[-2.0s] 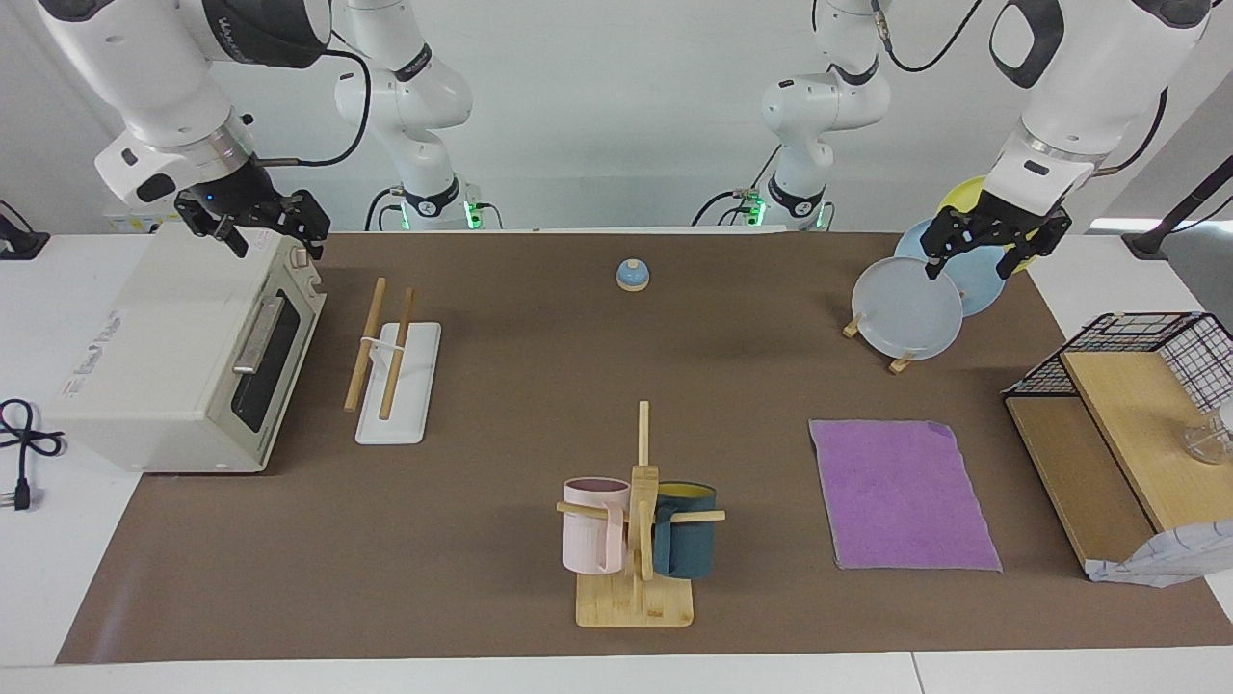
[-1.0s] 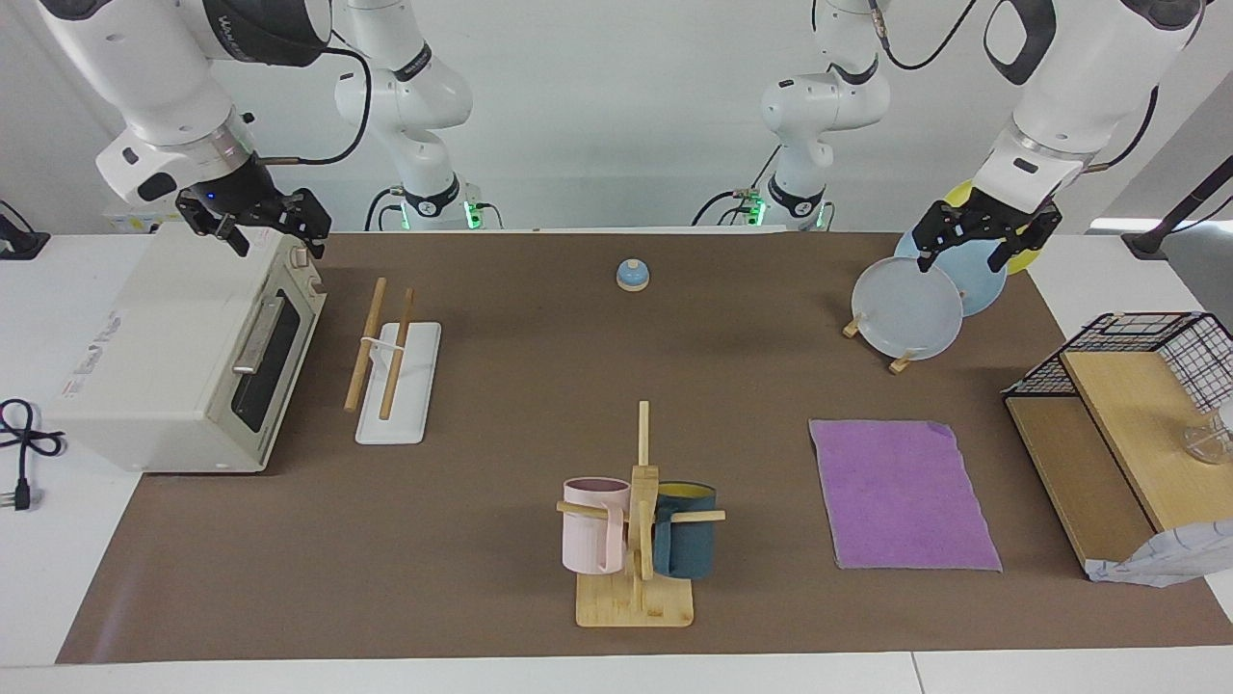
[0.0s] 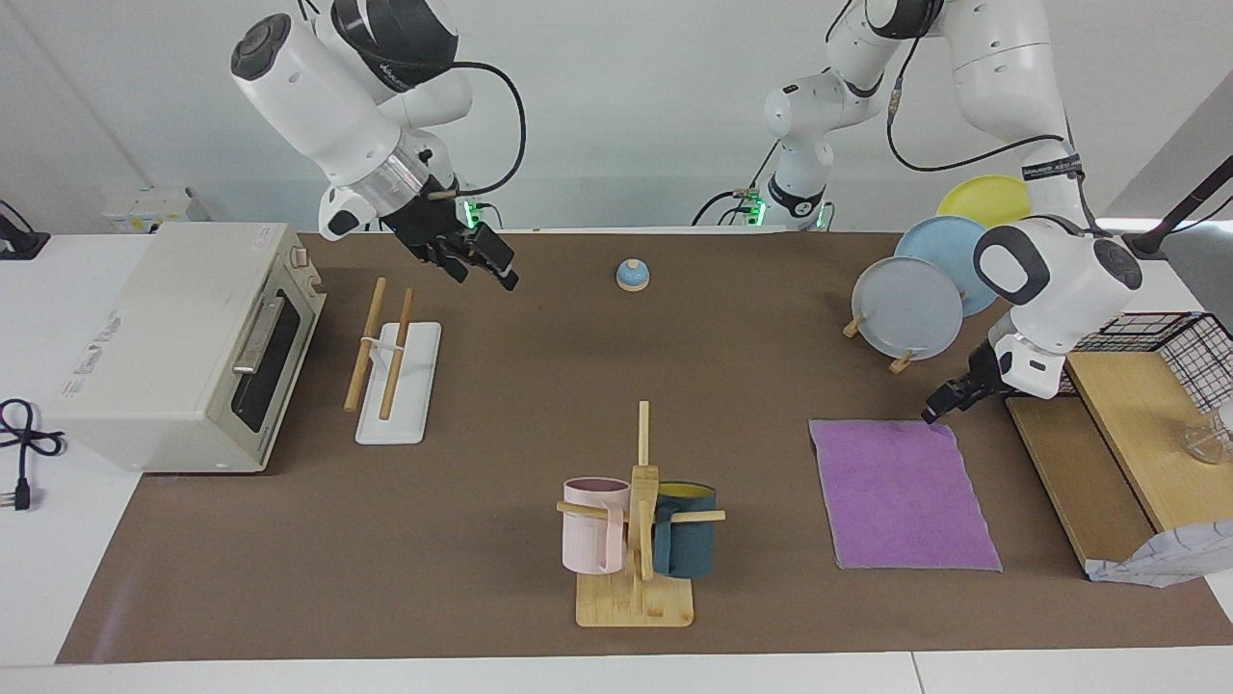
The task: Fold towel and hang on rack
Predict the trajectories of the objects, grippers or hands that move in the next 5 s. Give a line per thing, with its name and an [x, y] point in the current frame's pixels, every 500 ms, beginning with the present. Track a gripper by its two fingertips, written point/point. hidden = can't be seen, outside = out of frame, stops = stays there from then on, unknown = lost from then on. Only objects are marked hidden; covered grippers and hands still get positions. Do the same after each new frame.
purple and grey towel: [902, 494] [902, 494] [902, 494] [902, 494] [902, 494] [861, 482] [846, 478] stops
robot's left gripper: [930, 418]/[962, 406] [937, 432]/[959, 421] [938, 435]/[952, 426] [948, 431]/[948, 430] [953, 429]/[953, 429] [822, 407]/[823, 407] [803, 416]/[804, 416] [817, 405]/[857, 407] [830, 423]/[870, 424] [843, 437]/[862, 437] [851, 438]/[852, 438]
robot's right gripper: [453, 277]/[503, 281] [542, 286]/[572, 307] [595, 280]/[616, 307] [619, 281]/[639, 307] [626, 282]/[640, 310] [625, 285]/[638, 313] [625, 285]/[638, 313] [632, 284]/[643, 313] [653, 277]/[662, 306] [670, 283]/[678, 312] [672, 285]/[680, 315]

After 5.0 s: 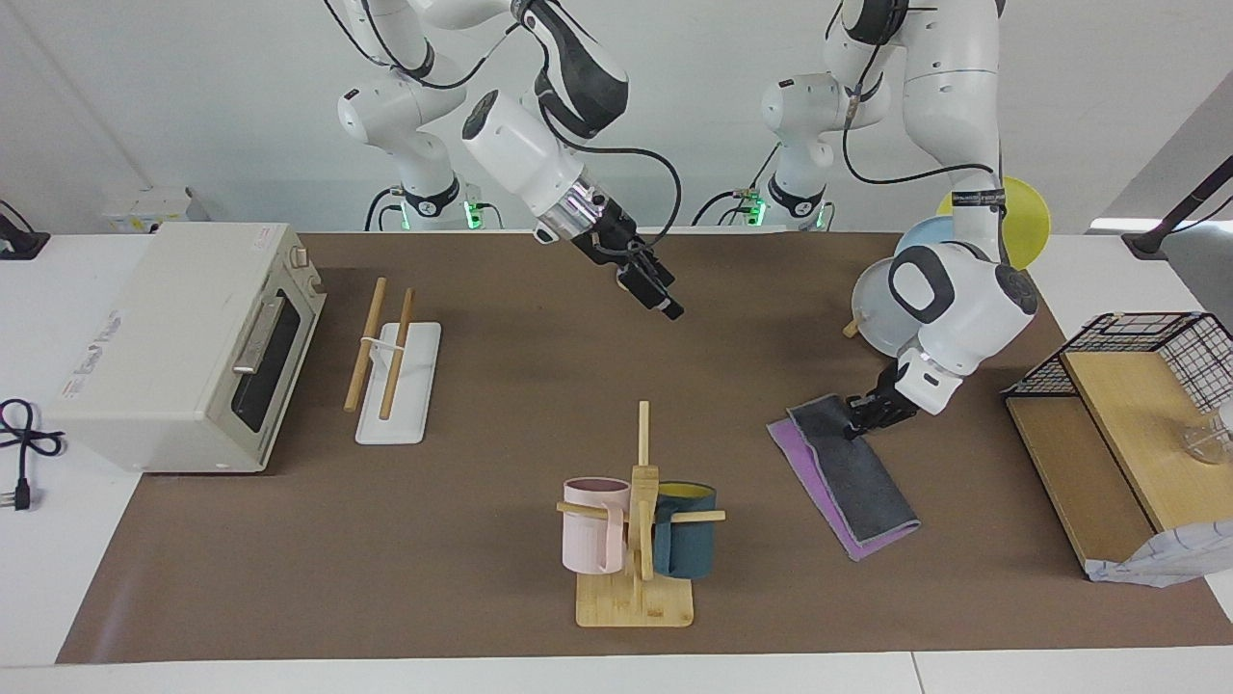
purple and grey towel: [846, 478] [855, 454] [837, 384] [807, 339] [802, 339] [801, 339] [803, 341] [801, 343] [796, 346] [772, 353] [630, 365]
robot's left gripper: [851, 438]/[852, 438] [867, 405]/[868, 405] [851, 351]/[851, 350] [826, 318]/[826, 317] [820, 316]/[820, 315] [820, 316]/[819, 315] [820, 316]/[819, 315] [820, 316]/[819, 315] [819, 317]/[818, 316] [823, 327]/[805, 295] [849, 334]/[848, 293]
robot's right gripper: [672, 285]/[680, 315] [672, 286]/[679, 316] [700, 275]/[702, 304] [741, 275]/[739, 305] [770, 253]/[770, 282] [779, 285]/[777, 317] [796, 307]/[796, 341] [798, 325]/[800, 342] [795, 334]/[795, 335] [785, 332]/[786, 333] [647, 338]/[648, 339]

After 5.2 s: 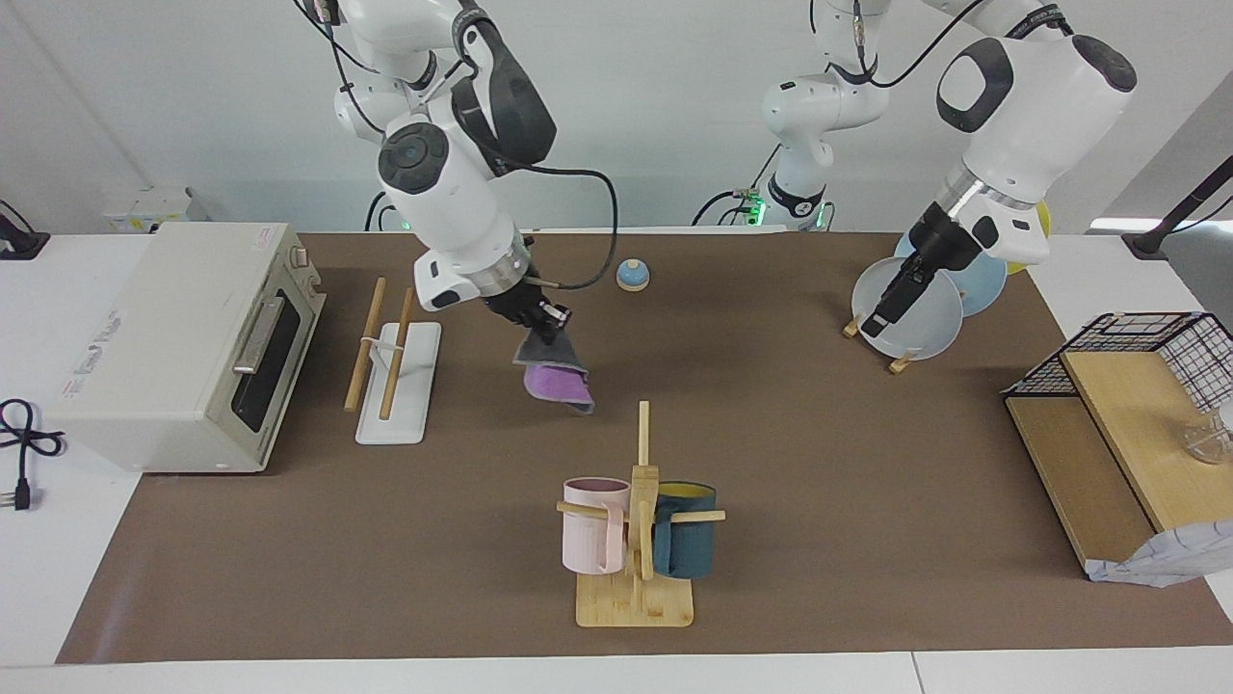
purple and grey towel: [555, 370] [444, 364] [402, 359] [383, 355] [380, 354] [378, 353] [383, 354] stops
robot's left gripper: [868, 333]/[883, 301] [908, 308]/[955, 292] [902, 261]/[963, 254] [892, 255]/[954, 250] [893, 254]/[955, 251] [890, 261]/[952, 258] [894, 254]/[957, 250] stops
robot's right gripper: [569, 339]/[570, 339] [432, 343]/[433, 343] [347, 340]/[348, 340] [332, 332]/[334, 332] [328, 333]/[330, 333] [326, 336]/[329, 336] [302, 333]/[349, 335] [284, 316]/[349, 319] [251, 259]/[323, 263] [247, 254]/[319, 258] [245, 234]/[317, 238]

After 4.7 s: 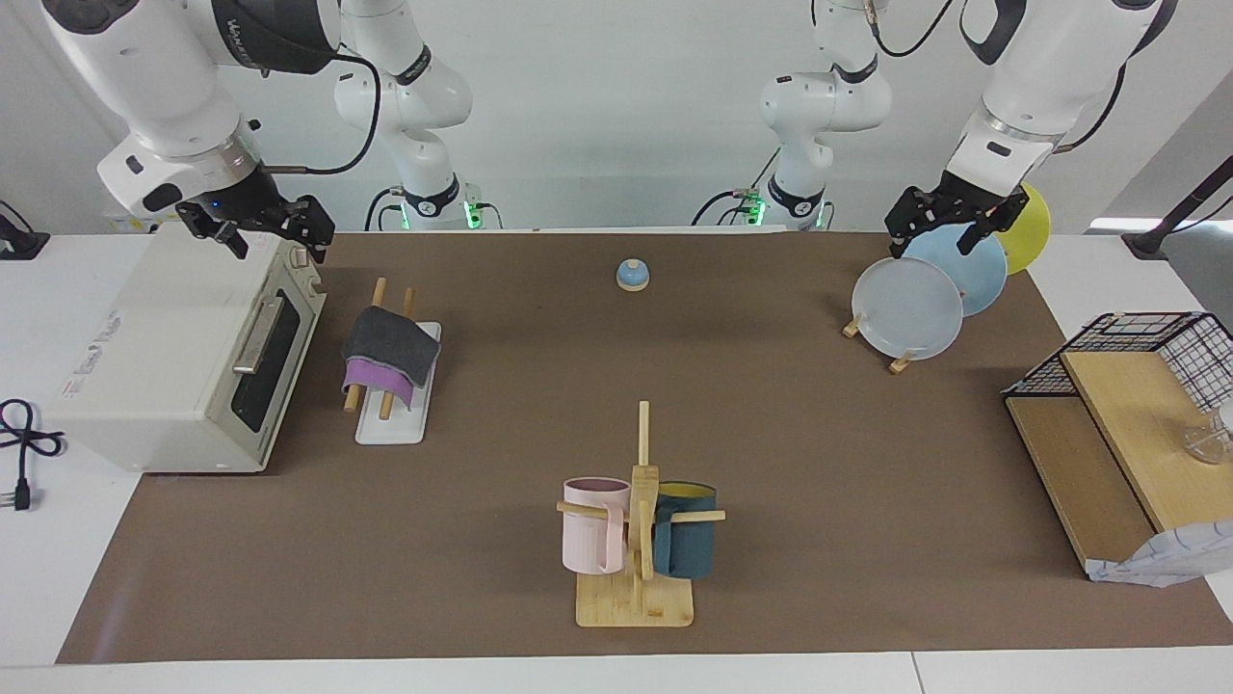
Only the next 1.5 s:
robot's left gripper: [899, 254]/[962, 250] [902, 247]/[965, 243] [910, 224]/[974, 221] [916, 205]/[981, 202]

